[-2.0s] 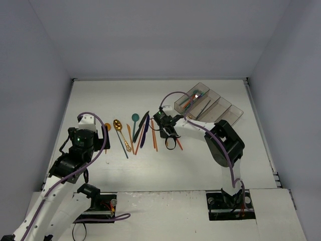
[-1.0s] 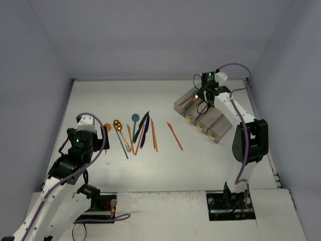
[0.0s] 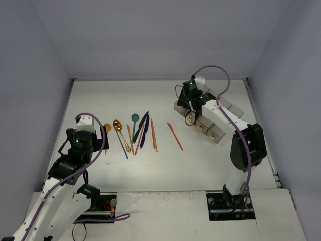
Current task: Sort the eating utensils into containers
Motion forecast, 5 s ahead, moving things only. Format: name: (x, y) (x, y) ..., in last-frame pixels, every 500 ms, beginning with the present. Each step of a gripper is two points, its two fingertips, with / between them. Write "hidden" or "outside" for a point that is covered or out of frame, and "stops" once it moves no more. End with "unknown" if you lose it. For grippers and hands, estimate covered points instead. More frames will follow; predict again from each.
yellow-orange chopstick: (155, 136) (155, 136) (155, 136) (155, 135) (165, 130) (165, 130) (182, 113) (196, 100) (201, 107) stops
robot's right gripper: (180, 103)/(188, 106) (154, 131)/(163, 129) (155, 138)/(162, 136) (155, 137)/(161, 135) (164, 136)/(170, 134) (163, 136)/(166, 135) (162, 131)/(164, 131) (195, 94)/(196, 95) (201, 104)/(203, 105) (179, 103)/(193, 106) (150, 129)/(165, 126)

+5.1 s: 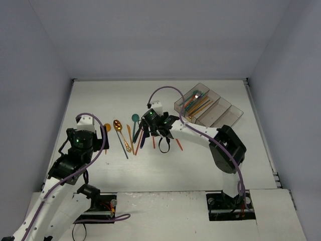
red-orange chopstick: (153, 133) (153, 133) (156, 132) (179, 119) (203, 105) (200, 106) stops
robot's left gripper: (82, 138)/(104, 136) (82, 138)/(104, 136) (82, 138)/(104, 136) (83, 138)/(104, 136) (83, 138)/(104, 136) (83, 138)/(104, 136) (112, 141)/(130, 146) (127, 143)/(140, 147) (136, 144)/(141, 145) (139, 143)/(142, 144) (134, 144)/(142, 146)
robot's right gripper: (149, 132)/(163, 129) (152, 140)/(159, 138) (155, 138)/(156, 138) (175, 112)/(177, 112) (203, 105)/(204, 106) (193, 103)/(201, 107) (192, 108)/(202, 110) (199, 117)/(209, 119) (198, 121)/(208, 123) stops

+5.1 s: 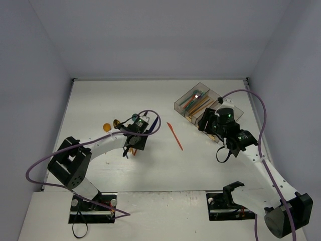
red-orange chopstick: (139, 140) (139, 141) (139, 142) (151, 122) (163, 111) (169, 109) (170, 108) (187, 103) (202, 103) (200, 105) (200, 105)
robot's left gripper: (134, 145)/(141, 147) (137, 148)/(140, 149) (136, 151)/(137, 151) (148, 132)/(149, 132) (162, 121)/(163, 121) (167, 121)/(168, 121) (162, 122)/(170, 122) (119, 135)/(138, 134) (103, 147)/(122, 144) (103, 150)/(122, 146) (109, 152)/(122, 148)
robot's right gripper: (199, 123)/(209, 125) (199, 124)/(210, 126) (198, 125)/(208, 127) (183, 118)/(196, 120) (166, 112)/(178, 114) (165, 112)/(170, 113) (166, 111)/(168, 111) (193, 100)/(194, 100) (202, 101)/(204, 102) (202, 101)/(208, 106) (206, 102)/(217, 107)

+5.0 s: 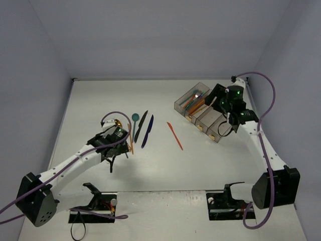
blue-gray chopstick: (122, 144) (123, 144) (125, 142) (136, 130) (148, 117) (155, 108) (167, 103) (194, 95) (201, 101) (197, 104) (195, 105)
robot's left gripper: (107, 152)/(121, 148) (118, 152)/(127, 150) (125, 151)/(126, 150) (120, 150)/(121, 150) (144, 127)/(144, 127) (155, 119)/(155, 119) (144, 121)/(155, 121) (95, 122)/(116, 120) (82, 137)/(104, 135) stops
robot's right gripper: (206, 99)/(217, 104) (205, 111)/(217, 116) (205, 113)/(218, 118) (187, 116)/(203, 118) (158, 114)/(171, 112) (150, 112)/(156, 111) (157, 105)/(158, 105) (199, 96)/(201, 96) (202, 105)/(204, 105) (197, 103)/(204, 107) (176, 114)/(192, 112)

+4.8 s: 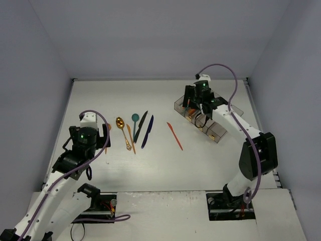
red-orange plastic knife: (175, 136) (175, 136) (175, 136) (173, 136) (203, 102) (213, 109) (212, 119) stops
dark blue plastic knife: (148, 132) (148, 132) (148, 132) (148, 132) (148, 132) (148, 132) (148, 132) (148, 132) (148, 132) (151, 133) (159, 139)
robot's right gripper: (185, 102)/(198, 104) (175, 131)/(190, 127) (175, 142)/(183, 139) (174, 140)/(175, 139) (196, 108)/(198, 108) (213, 111)/(215, 112) (203, 109)/(213, 114) (165, 117)/(177, 118) (144, 130)/(156, 130) (147, 132)/(155, 132) (157, 141)/(159, 140)

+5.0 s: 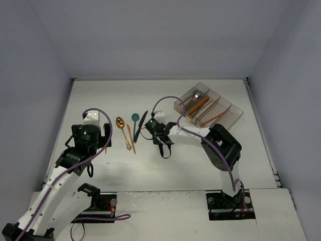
dark blue plastic knife: (159, 139) (161, 140) (160, 141) (160, 141) (160, 141) (161, 141) (172, 128) (190, 118) (212, 111) (214, 115) (216, 117)
robot's left gripper: (84, 137)/(105, 136) (84, 137)/(105, 136) (84, 137)/(105, 136) (84, 137)/(105, 136) (84, 137)/(105, 136) (84, 137)/(105, 136) (84, 137)/(105, 136) (84, 137)/(105, 136) (84, 137)/(105, 136) (86, 137)/(107, 137) (111, 123)/(129, 128)
robot's right gripper: (158, 141)/(160, 141) (159, 143)/(163, 142) (159, 143)/(162, 142) (159, 144)/(163, 143) (159, 145)/(161, 144) (159, 145)/(162, 143) (167, 134)/(169, 133) (208, 108)/(211, 109) (210, 113)/(212, 114) (205, 114)/(212, 117) (213, 98)/(226, 103)

